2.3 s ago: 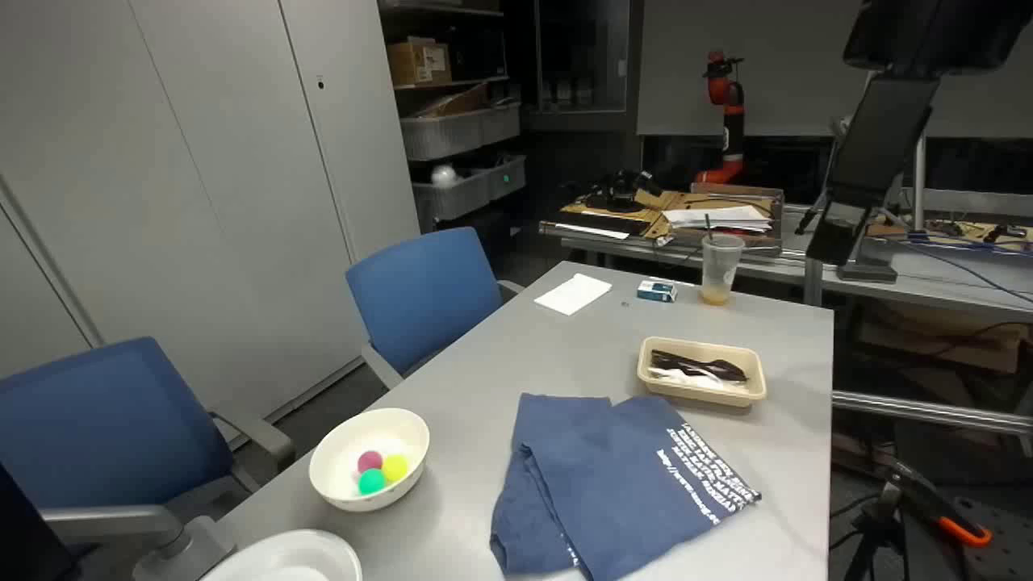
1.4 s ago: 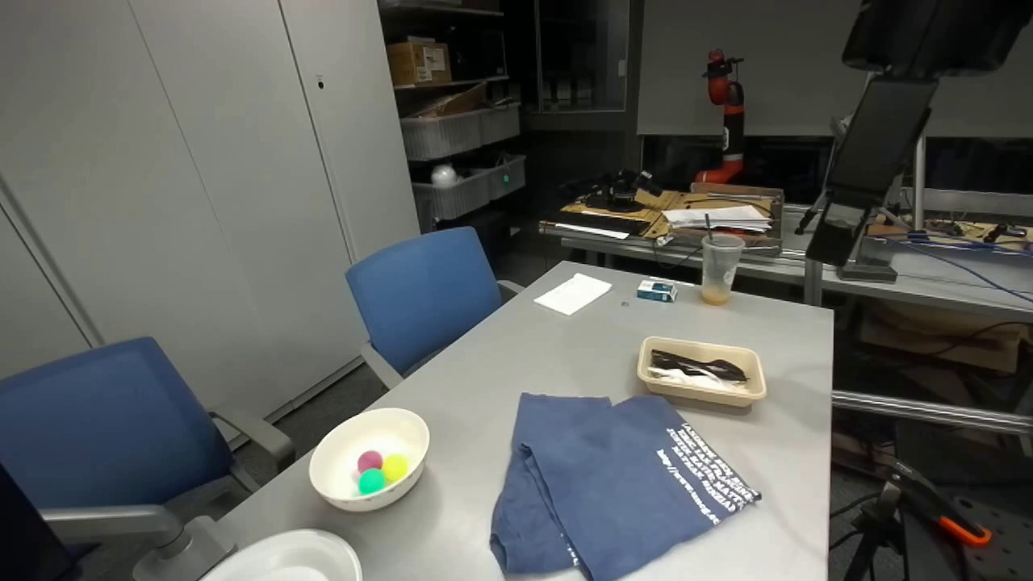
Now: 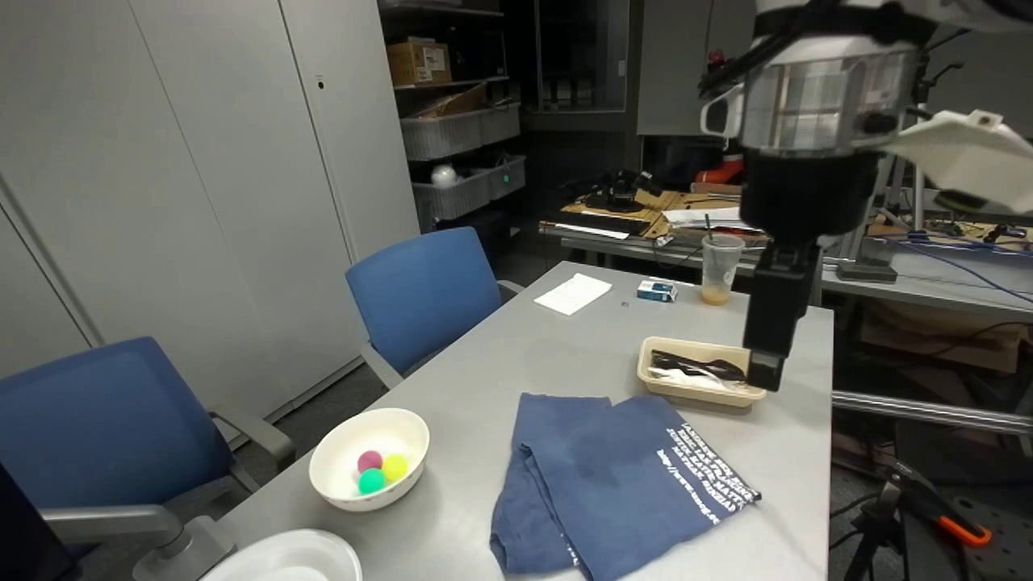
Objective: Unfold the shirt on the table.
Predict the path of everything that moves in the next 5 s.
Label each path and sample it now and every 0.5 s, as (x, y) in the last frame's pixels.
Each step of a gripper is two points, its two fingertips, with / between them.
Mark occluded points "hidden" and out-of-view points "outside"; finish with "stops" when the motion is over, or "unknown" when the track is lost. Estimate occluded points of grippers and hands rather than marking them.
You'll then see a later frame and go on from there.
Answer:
gripper: (780, 325)/(762, 377) (720, 391)/(711, 457) (709, 401)/(701, 469) (690, 462)/(696, 535) (657, 507)/outside (627, 517)/outside (613, 503)/(598, 570) (608, 512)/(584, 577) (606, 503)/(582, 557) (602, 510)/(591, 532) (593, 515)/(592, 518)

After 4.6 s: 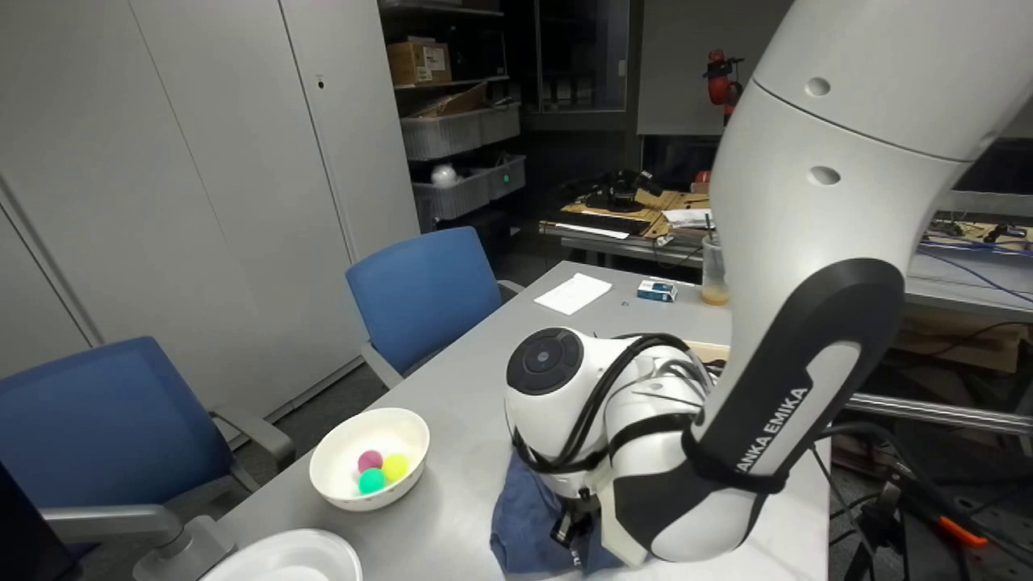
blue printed t-shirt: (610, 484) (610, 481) (612, 474) (628, 449) (637, 453) (635, 462) stops
gripper: (599, 513)/(592, 528) (595, 504)/(594, 508) (620, 364)/(619, 368) (684, 283)/(683, 287) (730, 288)/(729, 291) (748, 266)/(740, 289) (728, 269)/(707, 325) (690, 322)/(663, 374) (662, 376)/(632, 423) (635, 423)/(598, 459) (626, 451)/(587, 482)

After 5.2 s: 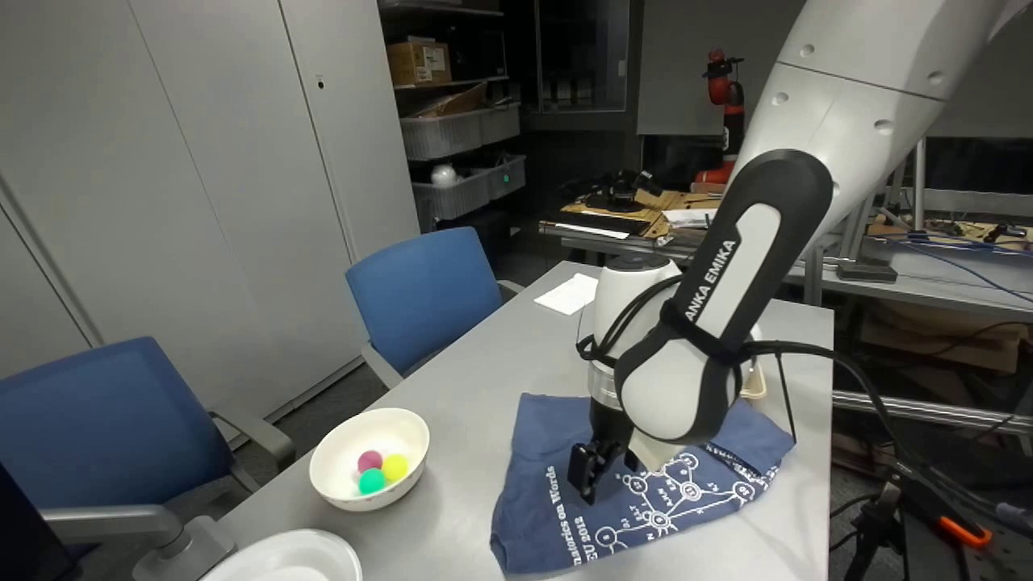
blue printed t-shirt: (631, 470) (624, 489) (618, 509) (618, 525) (624, 540) stops
gripper: (629, 467)/(590, 498) (627, 492)/(588, 524) (623, 550)/outside outside outside outside (679, 527)/outside (708, 474)/(719, 544) (713, 461)/(722, 530) (722, 474)/(731, 546) (718, 485)/(732, 558)

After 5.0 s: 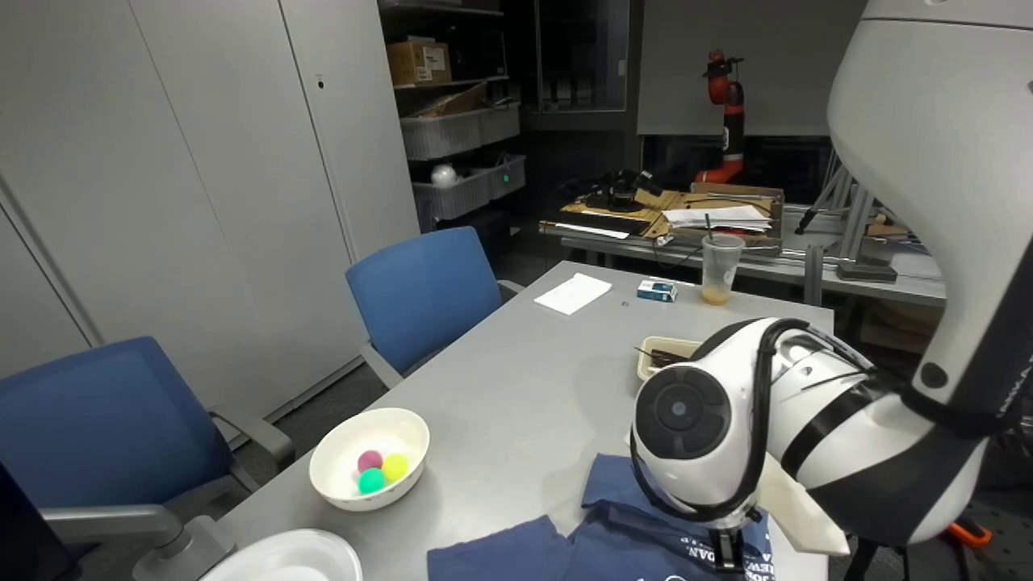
blue printed t-shirt: (626, 546) (626, 546) (627, 545) (640, 539) (665, 532) (673, 533) stops
gripper: (718, 485)/(732, 558) (709, 481)/(724, 540) (711, 497)/(716, 513) (716, 439)/(716, 442) (780, 420)/(779, 423) (810, 417)/(803, 452) (769, 425)/(753, 489) (754, 450)/(746, 517) (735, 458)/(732, 524) (710, 450)/(706, 512) (713, 440)/(711, 500)

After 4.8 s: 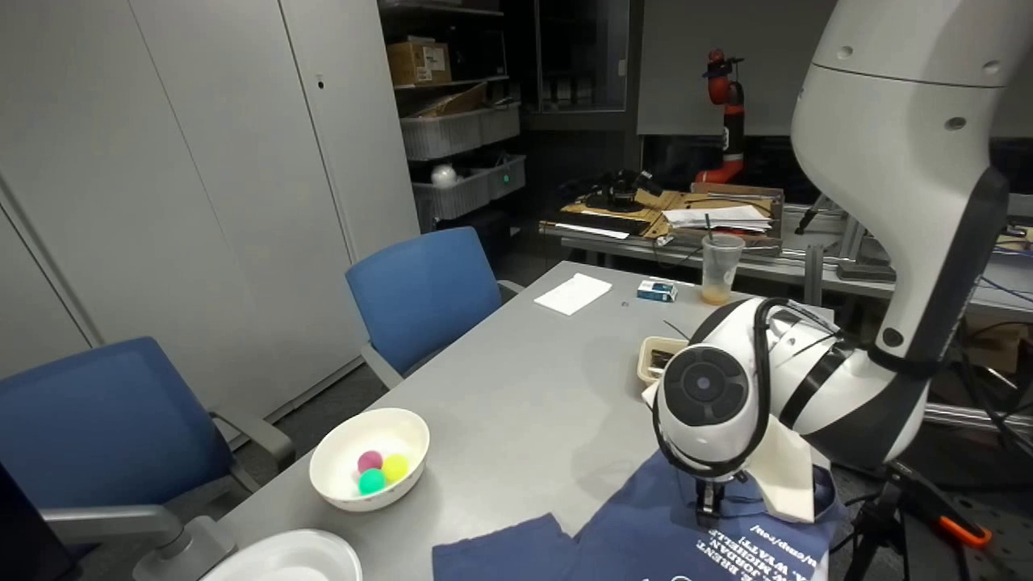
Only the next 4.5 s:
gripper: (713, 447)/(710, 507) (716, 419)/(716, 478) (726, 371)/(732, 426) (722, 335)/(732, 387) (705, 341)/(713, 395) (675, 358)/(672, 421) (653, 350)/(630, 411) (631, 278)/(586, 322) (683, 233)/(639, 276) (789, 215)/(756, 267)

